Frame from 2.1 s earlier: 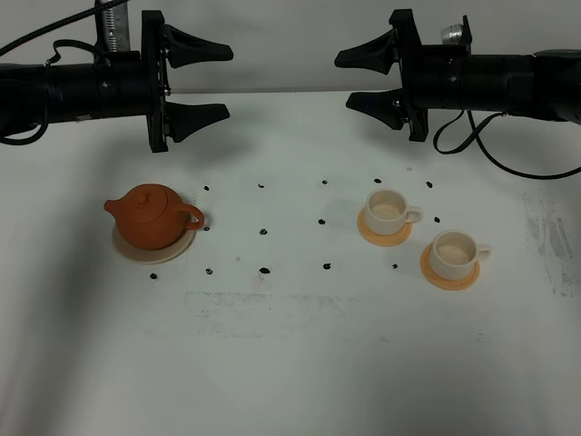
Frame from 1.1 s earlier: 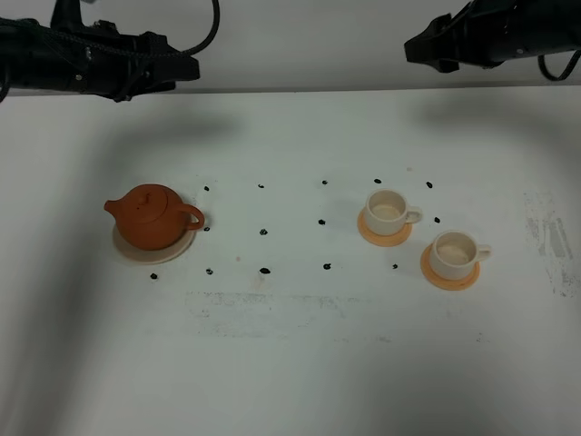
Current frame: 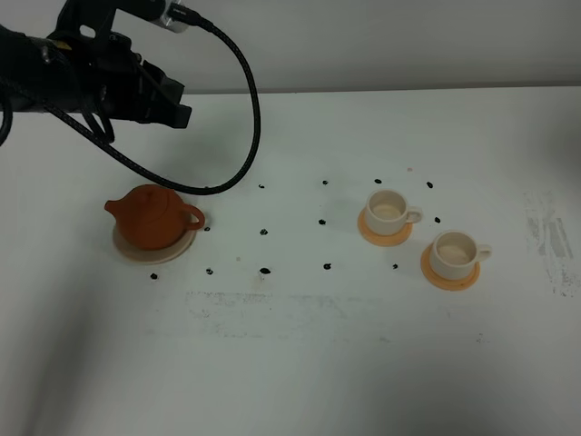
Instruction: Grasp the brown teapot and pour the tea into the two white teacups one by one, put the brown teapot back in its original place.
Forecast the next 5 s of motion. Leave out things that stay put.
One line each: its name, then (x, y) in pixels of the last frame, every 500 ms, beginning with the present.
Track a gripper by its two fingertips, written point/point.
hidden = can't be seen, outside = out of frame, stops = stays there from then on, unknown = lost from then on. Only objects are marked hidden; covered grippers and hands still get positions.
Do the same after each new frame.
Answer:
left gripper: (176, 107)/(136, 89) (192, 139)/(153, 121) (207, 171)/(169, 153) (215, 172)/(175, 155) (223, 174)/(182, 158) (220, 177)/(178, 162) (203, 182)/(163, 168) (191, 183)/(152, 170) (217, 163)/(181, 155) (224, 193)/(191, 186) (226, 209)/(194, 202)

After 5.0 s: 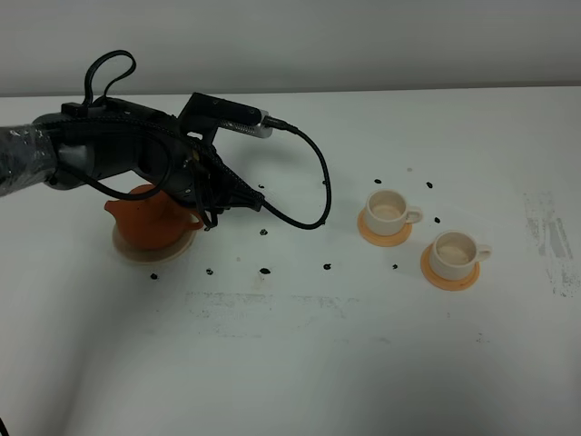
left gripper: (226, 211)/(194, 203) (223, 220)/(193, 213) (222, 232)/(192, 224) (215, 238)/(186, 230) (208, 244)/(179, 235) (199, 250)/(171, 239) (191, 258)/(163, 244) (182, 263)/(157, 247) (187, 256)/(163, 240) (196, 247)/(171, 231) (216, 242)/(190, 224)

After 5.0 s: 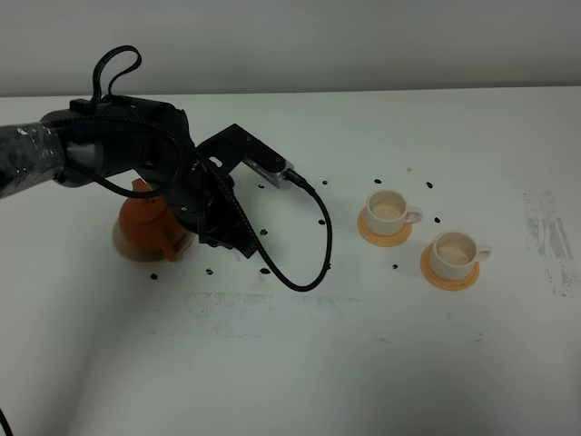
left gripper: (216, 242)/(190, 224) (233, 230)/(202, 209) (212, 253)/(177, 240) (205, 252)/(171, 245) (192, 253)/(159, 246) (186, 257)/(153, 247) (177, 257)/(144, 246) (166, 257)/(133, 244) (168, 265)/(137, 249) (172, 268)/(139, 251) (138, 254)/(101, 243)

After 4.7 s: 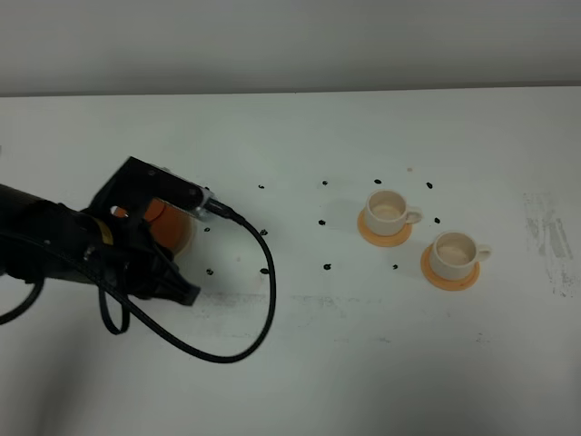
brown teapot: (153, 223) (149, 223) (149, 223) (149, 223) (149, 223) (150, 223) (150, 223) (156, 212) (196, 183) (253, 161) (309, 160)
left gripper: (171, 266)/(135, 250) (112, 244)/(75, 237) (112, 239)/(79, 231) (123, 240)/(94, 232) (130, 244)/(105, 237) (128, 249)/(115, 245) (127, 251)/(119, 247) (134, 236)/(126, 232) (170, 202)/(162, 197) (222, 174)/(215, 168) (275, 167)/(270, 161)

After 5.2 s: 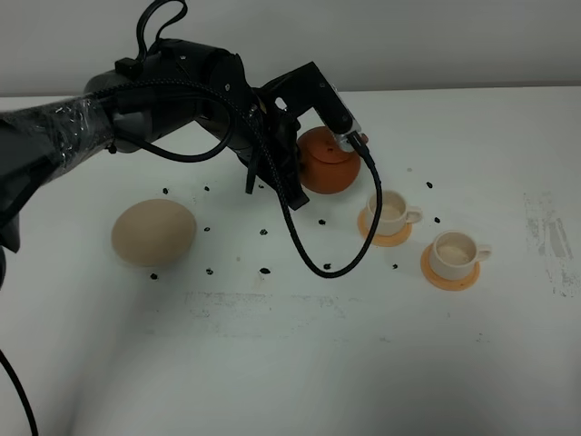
brown teapot: (327, 160) (329, 167) (334, 167) (347, 166) (345, 167) (342, 169) stops
left gripper: (292, 165)/(287, 159) (293, 167)/(289, 160) (298, 164)/(295, 156) (312, 160)/(310, 152) (309, 158)/(309, 150) (308, 156)/(309, 148) (307, 156)/(309, 147) (307, 154)/(310, 146) (307, 152)/(310, 144) (308, 151)/(312, 143) (311, 147)/(315, 140)

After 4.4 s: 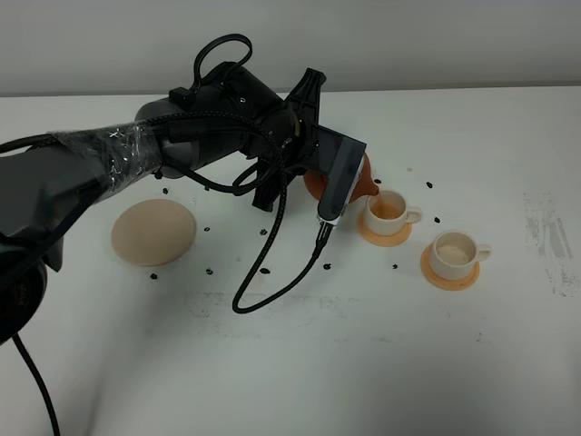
brown teapot: (337, 170) (338, 167) (340, 164) (341, 160) (343, 158) (347, 159) (346, 160) (346, 160) (349, 161) (345, 165) (340, 170)
left gripper: (308, 152)/(311, 144) (311, 148)/(315, 140) (313, 144)/(318, 137) (316, 140)/(321, 133) (320, 138)/(325, 131) (324, 139)/(330, 132) (324, 139)/(331, 133) (324, 139)/(330, 133) (325, 140)/(331, 133) (317, 151)/(320, 143) (305, 164)/(304, 156)

